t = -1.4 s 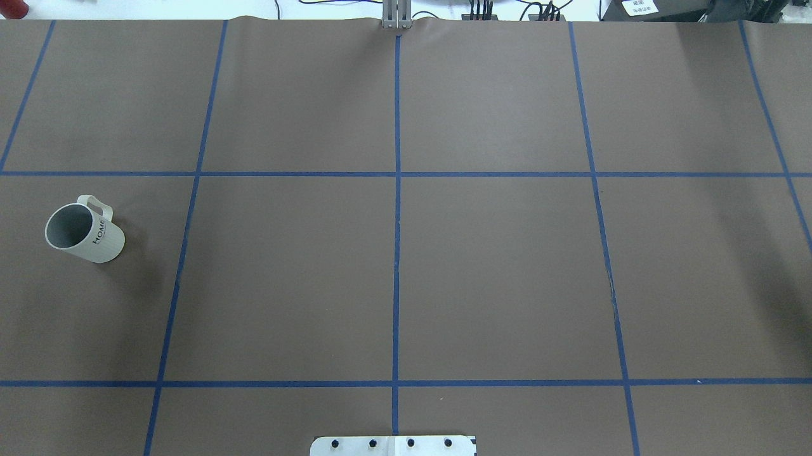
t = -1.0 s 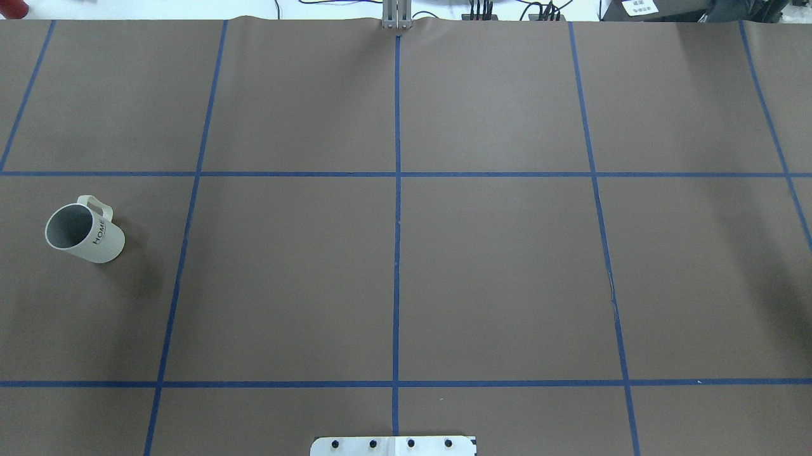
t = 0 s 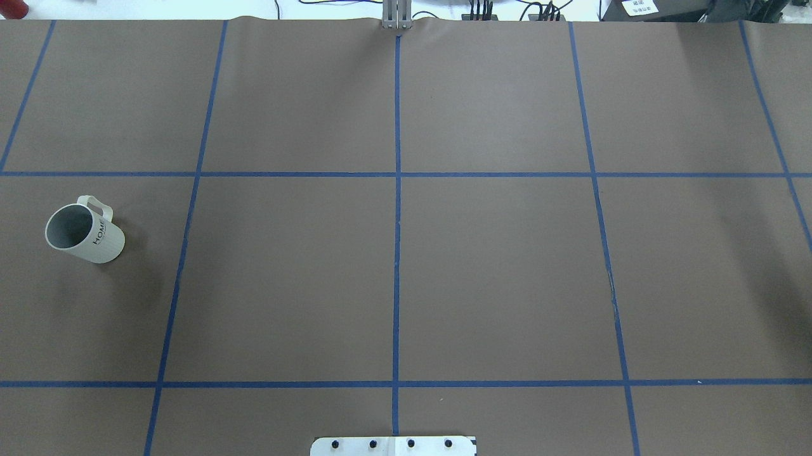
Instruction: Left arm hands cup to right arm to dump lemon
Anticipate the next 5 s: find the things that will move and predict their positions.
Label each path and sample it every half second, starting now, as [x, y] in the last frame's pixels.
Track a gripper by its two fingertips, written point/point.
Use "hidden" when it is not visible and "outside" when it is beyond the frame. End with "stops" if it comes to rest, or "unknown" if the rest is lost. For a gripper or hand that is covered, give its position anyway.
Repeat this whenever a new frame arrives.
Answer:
white mug: [85, 232] [85, 232] [85, 232] [85, 232] [85, 232] [85, 232] [105, 208] [129, 180] [217, 166] [322, 151] [407, 131]
robot's left gripper: outside outside/[5, 185] outside/[33, 214] outside/[25, 213] [30, 201]/[70, 216] [45, 222]/[82, 238] [69, 223]/[78, 227] [79, 179]/[81, 180] [188, 166]/[190, 165] [322, 156]/[325, 155] [385, 141]/[387, 139]
robot's right gripper: outside outside outside outside outside outside outside outside outside [693, 116]/[731, 101] [574, 124]/[614, 105]

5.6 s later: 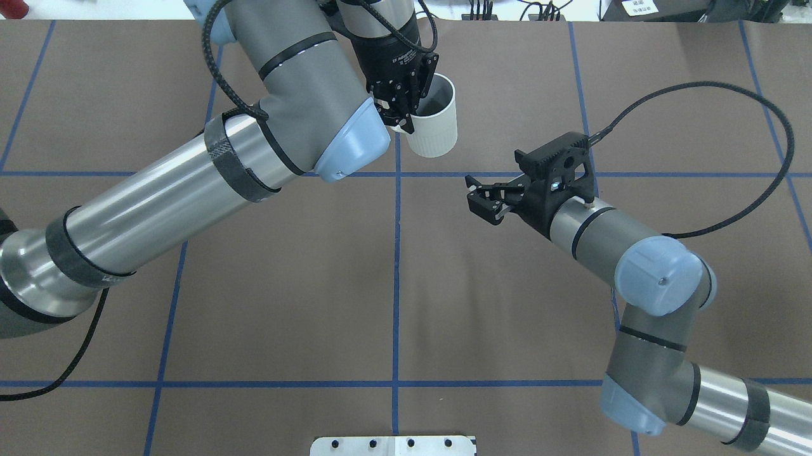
white mug: [431, 115] [432, 115] [437, 123] [442, 132] [448, 140] [453, 146] [457, 151] [459, 150] [491, 147] [530, 143] [612, 140]
robot's left gripper: [410, 127]/[412, 125] [411, 128]/[412, 126] [416, 140]/[418, 139] [421, 148]/[422, 146] [424, 154]/[426, 152] [430, 162]/[432, 160] [433, 167]/[435, 165] [435, 167]/[437, 165] [423, 153]/[454, 123] [369, 116]/[418, 67] [343, 118]/[391, 73]
robot's right gripper: [461, 184]/[506, 160] [437, 197]/[482, 172] [429, 183]/[477, 160] [422, 177]/[470, 154] [425, 172]/[474, 150] [426, 170]/[475, 148] [427, 171]/[476, 149] [428, 169]/[473, 149] [429, 169]/[474, 149] [459, 165]/[503, 146] [584, 154]/[628, 138]

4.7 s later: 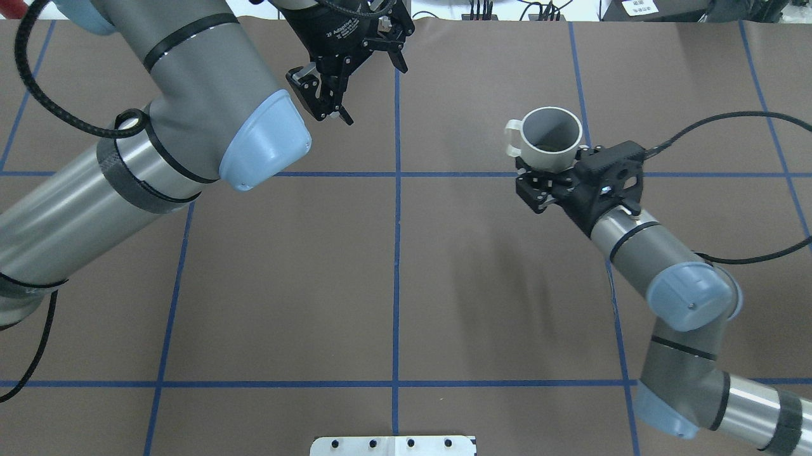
white mug: [548, 142] [670, 137] [751, 146] [794, 152] hidden hidden hidden hidden hidden hidden hidden
robot's left gripper: [351, 117]/[400, 70] [340, 119]/[388, 74] [335, 121]/[382, 78] [331, 127]/[378, 86] [335, 132]/[382, 91] [337, 131]/[384, 90] [340, 127]/[388, 86] [337, 115]/[385, 75] [333, 94]/[384, 54] [325, 75]/[378, 35] [328, 71]/[382, 30]
robot's right gripper: [512, 160]/[556, 143] [636, 153]/[681, 140] [709, 144]/[750, 142] [805, 158]/outside outside outside outside outside outside outside outside

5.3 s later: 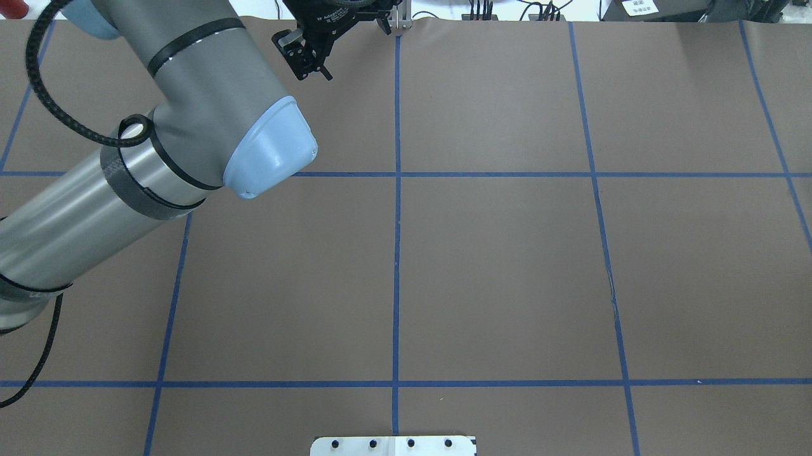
white mug: hidden hidden hidden [714, 57] [626, 58] [545, 68] [454, 107] [430, 128] stops
robot's left gripper: [328, 71]/[382, 30] [328, 76]/[380, 37] [326, 81]/[378, 42] [326, 82]/[377, 44] [334, 83]/[385, 45] [348, 90]/[399, 53] [356, 103]/[407, 68] [367, 116]/[416, 85] [376, 134]/[422, 107] [381, 144]/[425, 118] [389, 145]/[417, 129]
robot's right gripper: outside outside outside [714, 48]/[723, 79] [565, 59]/[601, 74] [476, 95]/[522, 99] [418, 127]/[467, 128] [405, 140]/[455, 140] [401, 137]/[451, 138] stops

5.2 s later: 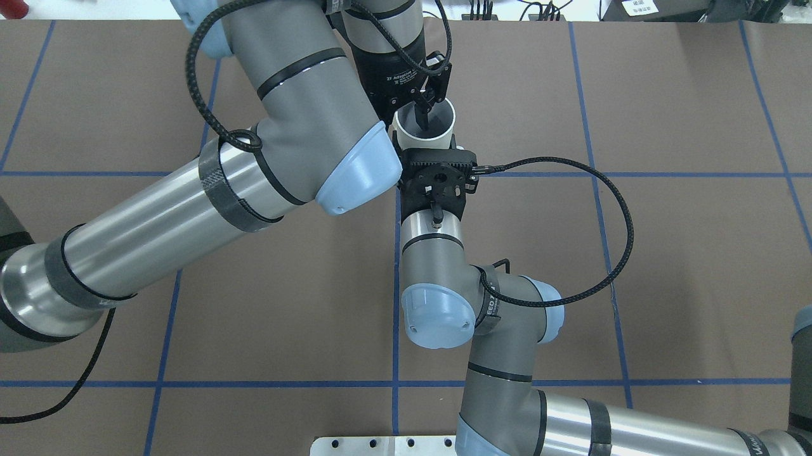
white mug: [425, 129] [425, 129] [427, 129] [429, 129] [418, 124] [365, 114] [271, 135] [175, 153] [93, 187] [66, 217] [55, 234]
robot's left gripper: [393, 144]/[413, 132] [395, 143]/[410, 134] [401, 139]/[403, 138] [403, 137]/[405, 136] [401, 119]/[404, 117] [337, 118]/[340, 117] [210, 141]/[212, 141] [113, 148]/[116, 149] [47, 190]/[49, 190] [18, 223]/[20, 223] [19, 226]/[21, 227]
robot's right gripper: [397, 136]/[447, 138] [397, 136]/[447, 138] [397, 137]/[449, 139] [397, 144]/[452, 146] [409, 157]/[463, 157] [432, 152]/[483, 148] [490, 121]/[539, 112] [568, 90]/[616, 78] [682, 101]/[727, 85] [721, 123]/[766, 104] [727, 137]/[771, 118]

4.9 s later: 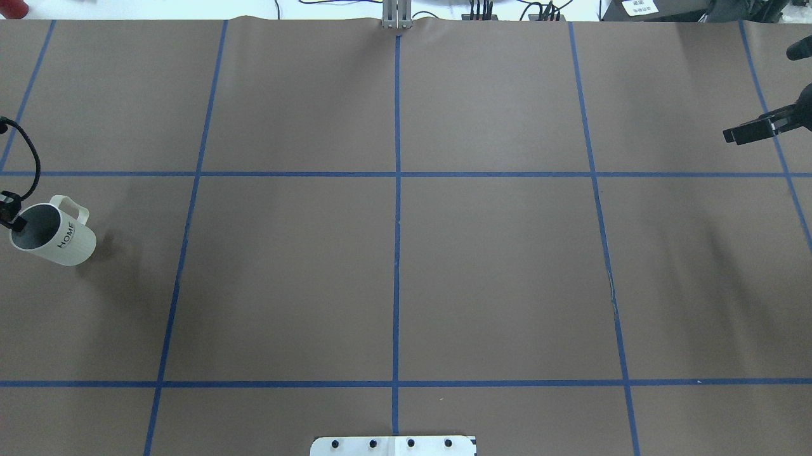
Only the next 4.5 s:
robot's left gripper: [19, 226]/[20, 226] [17, 223]/[29, 225] outside/[44, 205] outside outside outside outside outside outside outside
robot's right gripper: [726, 135]/[770, 116] [725, 140]/[769, 122] [724, 141]/[767, 124] [777, 139]/outside outside outside outside outside outside outside

